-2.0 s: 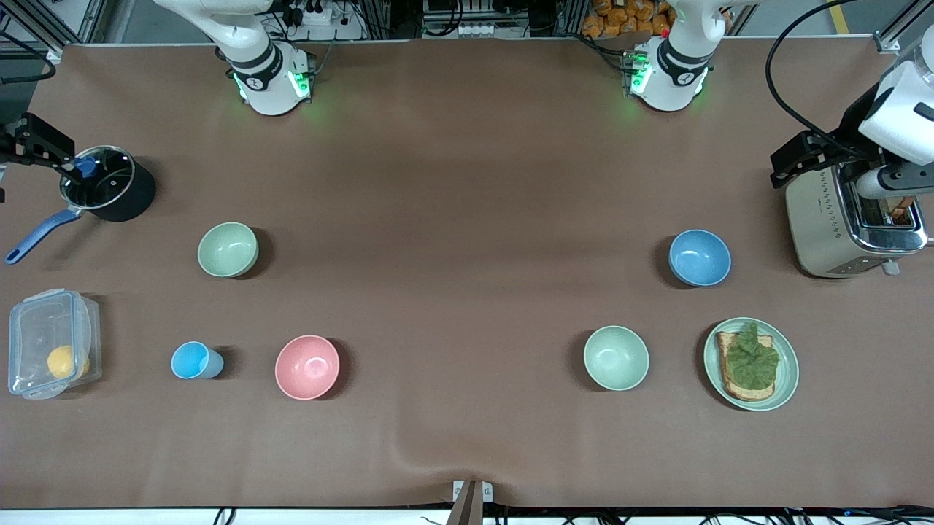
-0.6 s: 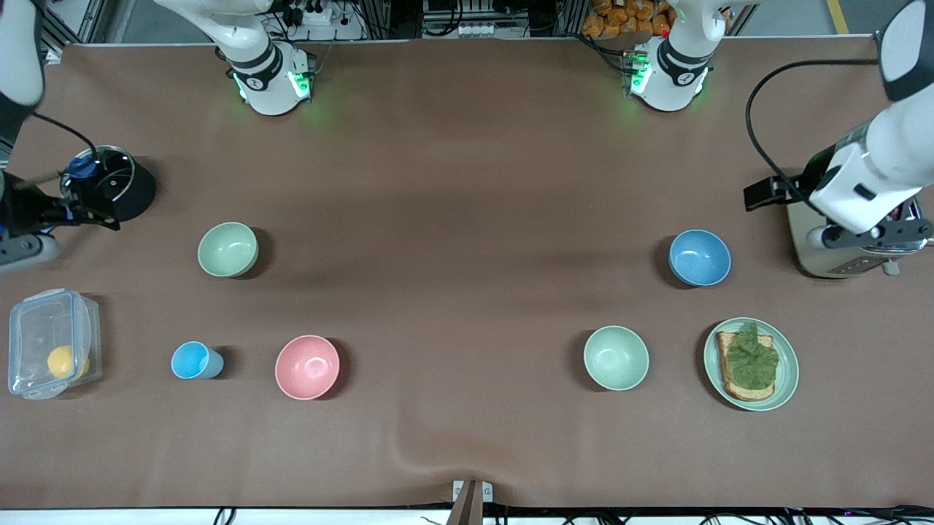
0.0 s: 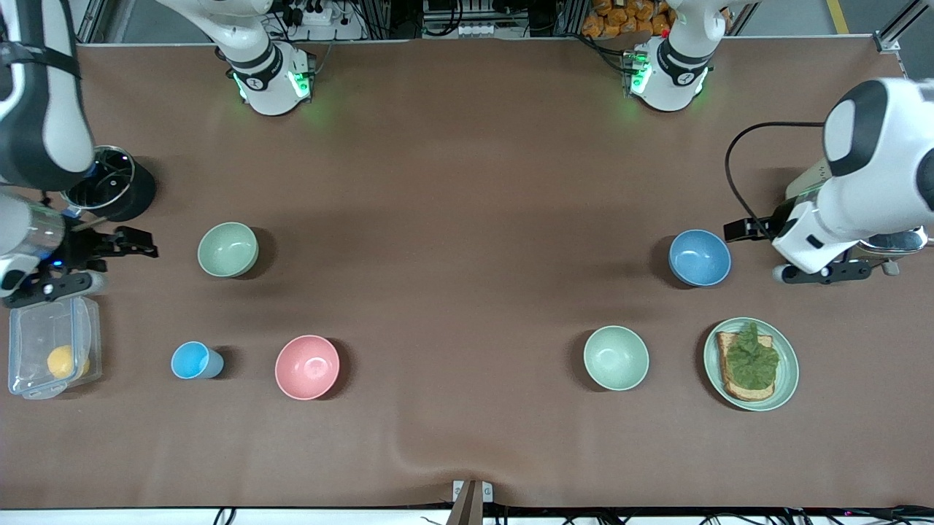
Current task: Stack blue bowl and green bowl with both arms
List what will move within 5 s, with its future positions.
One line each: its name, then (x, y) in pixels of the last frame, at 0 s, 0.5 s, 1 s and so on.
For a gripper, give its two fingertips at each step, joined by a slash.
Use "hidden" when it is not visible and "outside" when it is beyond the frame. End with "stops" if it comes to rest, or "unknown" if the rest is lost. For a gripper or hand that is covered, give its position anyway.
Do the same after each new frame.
green bowl: (228, 249) (228, 249) (228, 249) (229, 249) (232, 247) (234, 251) (260, 257) (316, 257) (373, 257) (410, 254) (448, 251)
blue bowl: (699, 258) (699, 258) (699, 258) (699, 258) (699, 258) (698, 258) (697, 260) (701, 271) (700, 284) (677, 286) (655, 289)
robot's left gripper: (728, 238)/(777, 234) (717, 248)/(759, 245) (711, 253)/(750, 249) (710, 257)/(746, 254) (709, 256)/(739, 254) (715, 256)/(728, 255) (721, 258)/(722, 258) (727, 270)/(729, 269) (732, 285)/(734, 285) (704, 289)/(706, 289) (674, 286)/(676, 285)
robot's right gripper: (105, 266)/(153, 253) (156, 249)/(196, 239) (181, 247)/(216, 239) (197, 252)/(217, 248) (211, 252)/(214, 252) (211, 252)/(213, 252) (239, 252)/(241, 252) (300, 244)/(302, 246) (371, 241)/(373, 243) (428, 234)/(429, 236) (455, 234)/(456, 235)

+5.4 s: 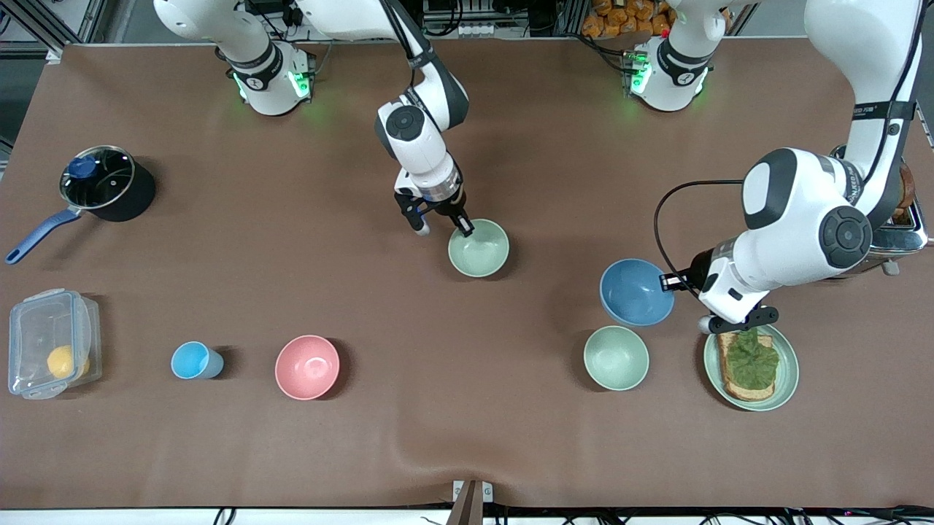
blue bowl: (636, 292) (624, 292) (612, 293) (596, 292) (571, 286) (546, 280) (532, 271) (520, 261) (509, 255) (500, 253) (492, 251)
robot's left gripper: (663, 287)/(665, 286) (645, 284)/(647, 284) (636, 286)/(638, 285) (624, 286)/(626, 285) (604, 282)/(606, 281) (572, 268)/(573, 267) (554, 258)/(556, 257) (540, 245)/(541, 244) (532, 239)/(534, 238) (520, 237)/(522, 236) (513, 235)/(515, 234)
robot's right gripper: (467, 233)/(468, 235) (472, 234)/(473, 235) (475, 234)/(479, 241) (466, 229)/(480, 255) (448, 233)/(457, 265) (441, 238)/(441, 273) (438, 243)/(434, 277) (448, 241)/(442, 276) stops

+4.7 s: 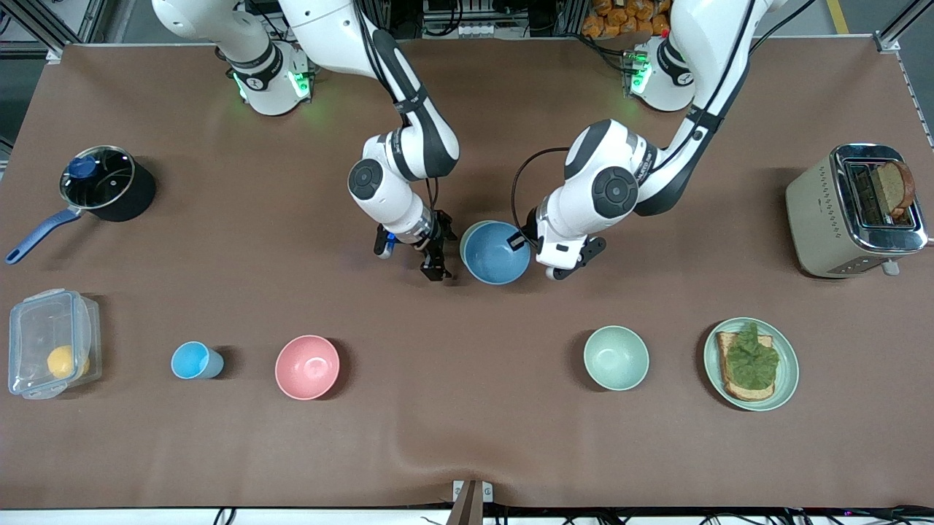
robot's left gripper: (518, 237)/(519, 236) (511, 234)/(513, 233) (508, 229)/(510, 228) (507, 227)/(509, 226) (507, 228)/(509, 227) (500, 235)/(517, 224) (501, 251)/(531, 230) (584, 264)/(617, 243) (676, 260)/(718, 244) (730, 247)/(779, 231) (778, 236)/(835, 226)
robot's right gripper: (453, 241)/(448, 275) (453, 241)/(448, 275) (453, 241)/(448, 275) (453, 241)/(448, 275) (453, 241)/(448, 275) (453, 241)/(448, 275) (453, 241)/(448, 275) (453, 241)/(448, 276) (454, 241)/(448, 276) (454, 241)/(448, 276) (434, 242)/(434, 277)

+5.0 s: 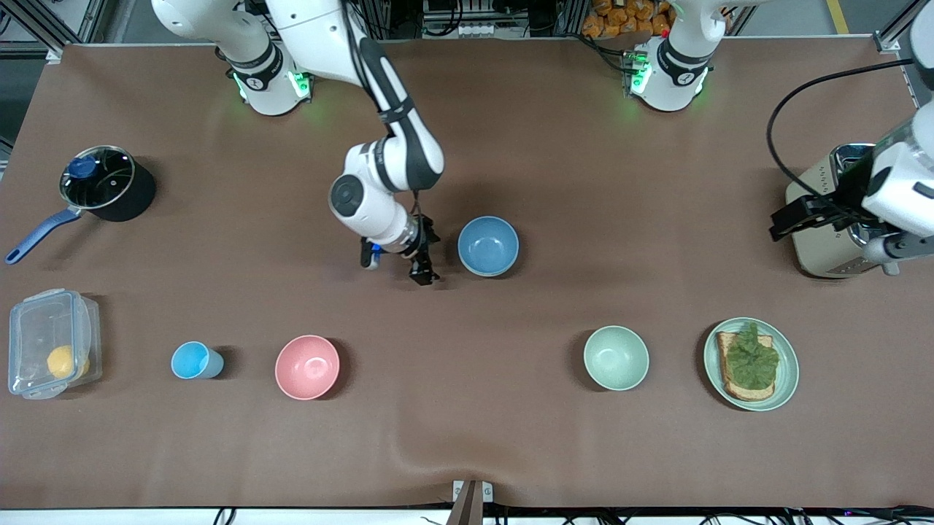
robot's left gripper: (776, 236)/(832, 226) (781, 226)/(840, 218) (777, 221)/(837, 214) (775, 220)/(834, 214) (772, 220)/(832, 215) (773, 220)/(832, 215) (773, 220)/(832, 215) (774, 220)/(833, 214) (782, 222)/(841, 215) (771, 212)/(831, 206) (778, 204)/(839, 197)
robot's right gripper: (436, 242)/(435, 277) (376, 231)/(383, 269) (298, 223)/(314, 261) (206, 218)/(228, 256) (147, 211)/(173, 248) (120, 211)/(149, 247) (71, 209)/(110, 232) (51, 186)/(98, 198) (35, 170)/(85, 179) stops

